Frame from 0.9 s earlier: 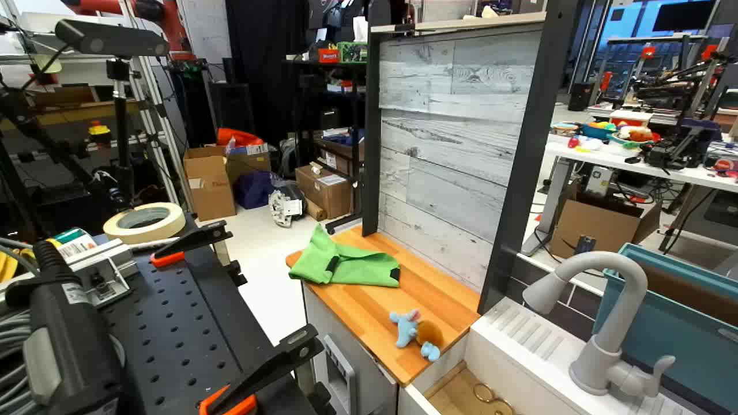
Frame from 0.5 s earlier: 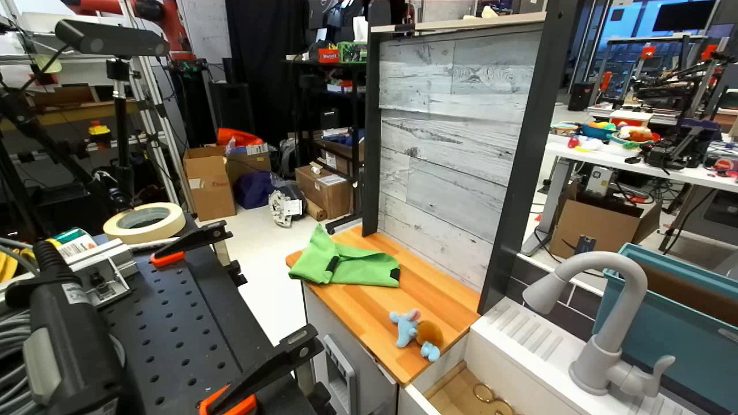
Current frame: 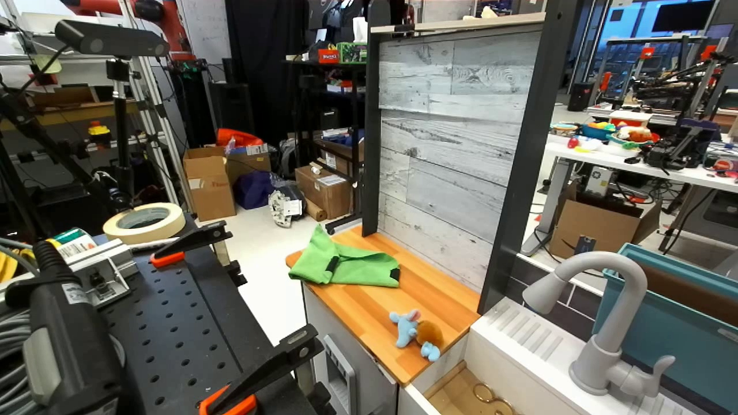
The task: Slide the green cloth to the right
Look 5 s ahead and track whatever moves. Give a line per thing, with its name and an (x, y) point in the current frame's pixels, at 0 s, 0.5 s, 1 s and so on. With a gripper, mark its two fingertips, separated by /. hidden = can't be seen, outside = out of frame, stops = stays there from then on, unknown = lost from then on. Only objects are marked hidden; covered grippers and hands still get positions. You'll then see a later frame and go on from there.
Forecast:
robot gripper: outside (238, 83)/(277, 90) (256, 121)/(298, 125) (275, 149)/(317, 150) (298, 170)/(332, 171) (315, 224)/(344, 234) (319, 251)/(351, 267) (331, 245)/(359, 259) (332, 248)/(359, 263) (333, 255)/(361, 272) (345, 258)/(372, 278)

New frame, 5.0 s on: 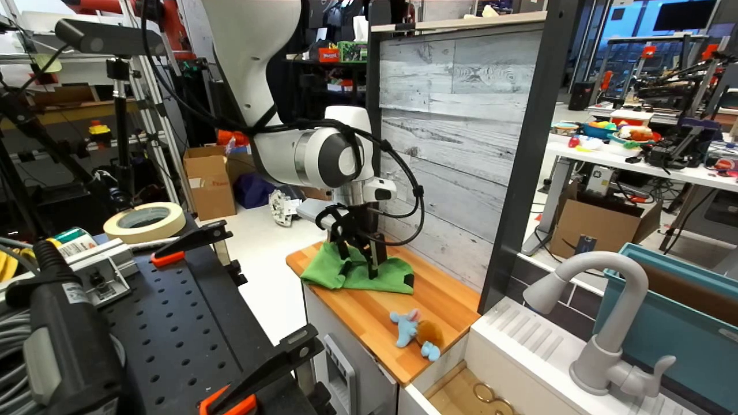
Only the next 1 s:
green cloth: (355, 271) (373, 281) (392, 290)
robot gripper: (345, 258)/(372, 278) (363, 264)/(392, 285) (381, 270)/(411, 292)

